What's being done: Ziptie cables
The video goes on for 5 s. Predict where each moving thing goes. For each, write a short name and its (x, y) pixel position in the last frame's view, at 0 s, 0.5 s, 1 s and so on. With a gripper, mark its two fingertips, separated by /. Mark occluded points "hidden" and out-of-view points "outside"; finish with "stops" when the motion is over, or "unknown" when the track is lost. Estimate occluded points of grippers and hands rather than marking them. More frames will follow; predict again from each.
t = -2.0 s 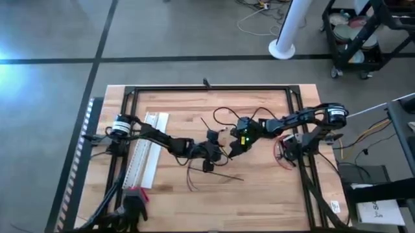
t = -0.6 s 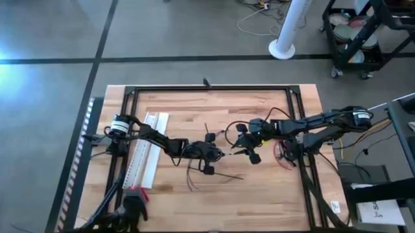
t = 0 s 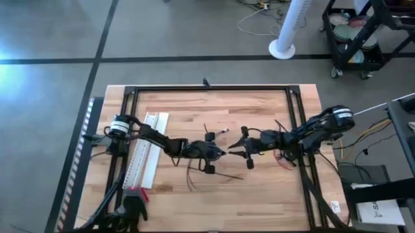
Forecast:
thin multicolored cable bundle: (197, 154) (197, 154) (195, 153) (191, 152) (187, 150) (185, 150) (186, 149) (187, 149) (188, 148) (190, 149) (191, 150)
black zip tie: (215, 173) (215, 173) (214, 170) (209, 164) (205, 158) (205, 158) (206, 158) (207, 156) stops
black zip tie: (211, 142) (211, 142) (210, 142) (206, 144) (202, 146) (203, 145) (204, 141) (206, 139) (207, 138) stops
left gripper: (226, 153)/(226, 154) (226, 152)/(226, 153) (224, 151)/(224, 154) (220, 149)/(220, 154) (214, 147)/(214, 155) (201, 145)/(199, 153) (191, 137)/(188, 144) (193, 135)/(191, 142) (197, 133)/(194, 140) (203, 137)/(201, 143) (207, 138)/(204, 143)
right gripper: (228, 148)/(228, 153) (225, 152)/(225, 153) (223, 152)/(223, 154) (221, 153)/(221, 154) (218, 154)/(219, 155) (216, 154)/(216, 156) (218, 153)/(219, 154) stops

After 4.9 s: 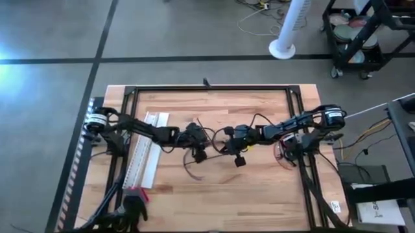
left gripper: (209, 139)/(206, 145) (202, 131)/(199, 136) (195, 123)/(192, 127) (197, 121)/(193, 124) (198, 119)/(194, 122) (198, 116)/(194, 119) (200, 116)/(196, 119) (204, 121)/(202, 123) (209, 126)/(207, 128) (212, 130)/(211, 132) (214, 132)/(214, 134)

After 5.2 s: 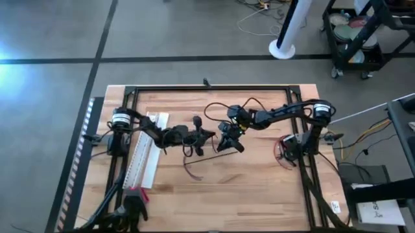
left gripper: (215, 133)/(215, 134) (215, 132)/(215, 133) (214, 131)/(214, 132) (214, 130)/(214, 132) (213, 130)/(213, 132) (214, 131)/(214, 133) (216, 132)/(216, 134) (216, 133)/(216, 134) (214, 132)/(214, 137) (213, 132)/(212, 140) (216, 134)/(214, 142)
right gripper: (217, 150)/(218, 151) (215, 148)/(216, 149) (214, 146)/(215, 147) (213, 146)/(214, 147) (213, 145)/(214, 147) (213, 144)/(214, 146) (213, 143)/(215, 144) stops

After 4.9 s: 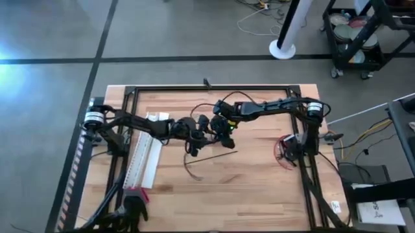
left gripper: (216, 134)/(214, 142) (215, 135)/(213, 142) (211, 136)/(209, 141) (213, 137)/(211, 140) (213, 137)/(212, 139) (209, 138)/(208, 140) stops
right gripper: (214, 140)/(215, 141) (213, 139)/(214, 140) (212, 139)/(213, 140) (212, 139)/(213, 140) (211, 139)/(213, 141) (208, 138)/(210, 144) (204, 136)/(205, 143) (205, 136)/(204, 142) (207, 136)/(204, 142) stops

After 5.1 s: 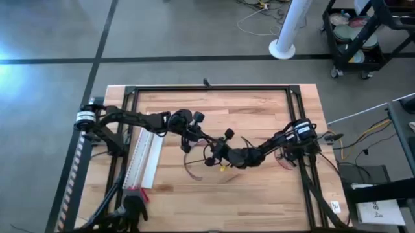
thin multicolored cable bundle: (193, 150) (191, 147) (191, 146) (191, 146) (191, 146) (191, 146) (190, 146) (190, 146) (198, 150) (201, 152) (201, 153)
black zip tie: (211, 157) (207, 154) (206, 154) (206, 154) (206, 154) (206, 154) (206, 153) (205, 153) (214, 165) (220, 171) (220, 171)
black zip tie: (207, 139) (205, 138) (203, 140) (203, 140) (202, 140) (202, 140) (202, 138) (202, 137) (200, 132) (197, 130) (208, 132)
left gripper: (207, 137)/(206, 138) (204, 137)/(203, 138) (201, 138)/(200, 140) (202, 138)/(201, 139) (201, 137)/(200, 138) (201, 137)/(200, 138) (202, 134)/(200, 138) (203, 131)/(199, 138) (203, 130)/(199, 138) (200, 129)/(198, 136) (206, 130)/(206, 133)
right gripper: (207, 136)/(206, 138) (206, 137)/(206, 138) (209, 137)/(209, 138) (208, 139)/(206, 144) (199, 135)/(197, 139) (200, 135)/(199, 137) (200, 134)/(199, 137) (200, 134)/(200, 136) (211, 132)/(210, 135) (220, 129)/(216, 134) (227, 136)/(223, 141)

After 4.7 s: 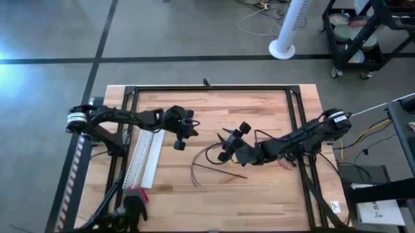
black zip tie: (196, 129) (216, 134) (217, 134) (219, 135) (219, 134) (218, 132) (218, 129) (219, 127) (222, 126) (219, 129) (215, 127)
left gripper: (198, 128)/(198, 135) (212, 131)/(211, 133) (217, 132)/(216, 133) (222, 132)/(221, 134) (224, 131)/(223, 133) (223, 129)/(223, 131) (222, 129)/(221, 134) (222, 131)/(220, 137) (222, 133)/(222, 135) (224, 130)/(223, 132) (222, 131)/(220, 135)
right gripper: (222, 128)/(217, 133) (230, 140)/(227, 146) (226, 139)/(224, 144) (223, 138)/(222, 142) stops

